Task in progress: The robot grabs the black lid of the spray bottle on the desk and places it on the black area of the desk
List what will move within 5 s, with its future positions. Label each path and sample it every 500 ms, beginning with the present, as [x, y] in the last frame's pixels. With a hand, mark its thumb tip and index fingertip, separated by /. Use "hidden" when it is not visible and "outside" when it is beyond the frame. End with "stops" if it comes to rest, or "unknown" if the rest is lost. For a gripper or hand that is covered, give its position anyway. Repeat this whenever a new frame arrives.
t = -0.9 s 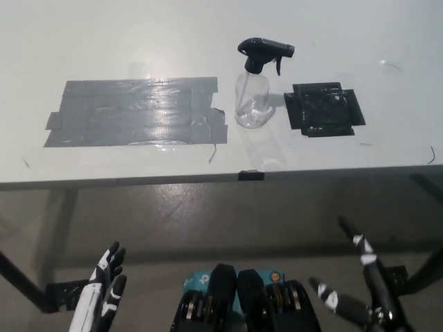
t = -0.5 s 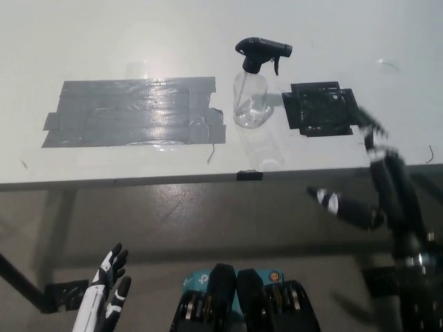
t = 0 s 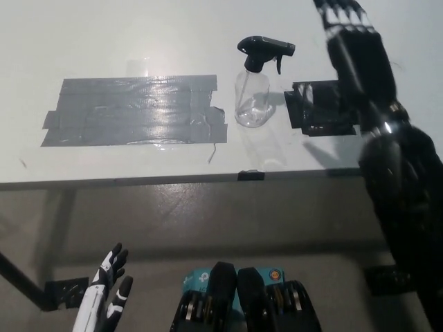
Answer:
black spray lid with tube: [262, 53] [262, 53] [262, 53] [262, 53] [262, 46] [273, 30] [284, 3] hidden [357, 84] [368, 105] [376, 118]
left robot hand: [129, 277]/[119, 244] [132, 276]/[119, 241] [127, 271]/[120, 237] [127, 266]/[120, 232] [126, 266]/[121, 231] [130, 262]/[123, 225] [133, 258]/[125, 220] [142, 256]/[126, 217] [148, 253]/[128, 214] [148, 249]/[128, 210] [149, 236]/[130, 197]
right robot hand: [331, 59]/[313, 0] [271, 71]/[273, 0] [269, 71]/[267, 0] [269, 71]/[265, 0] [273, 59]/[271, 22] [282, 38]/[288, 1] [296, 10]/[303, 0] outside [374, 59]/[388, 14] [369, 64]/[379, 23] [356, 27]/[375, 12]

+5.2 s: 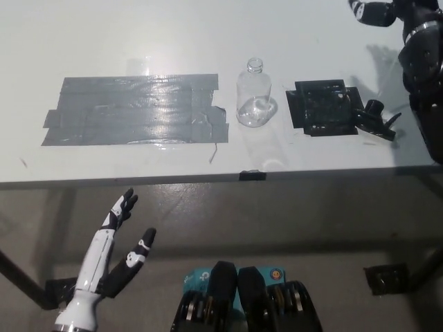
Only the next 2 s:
left robot hand: [152, 229]/[132, 189] [145, 215]/[134, 177] [148, 214]/[136, 176] [150, 234]/[135, 196] [154, 243]/[133, 206]
right robot hand: [350, 1]/[377, 0] [328, 91]/[349, 29] [326, 210]/[344, 153] [316, 238]/[327, 184] [308, 249]/[316, 196]

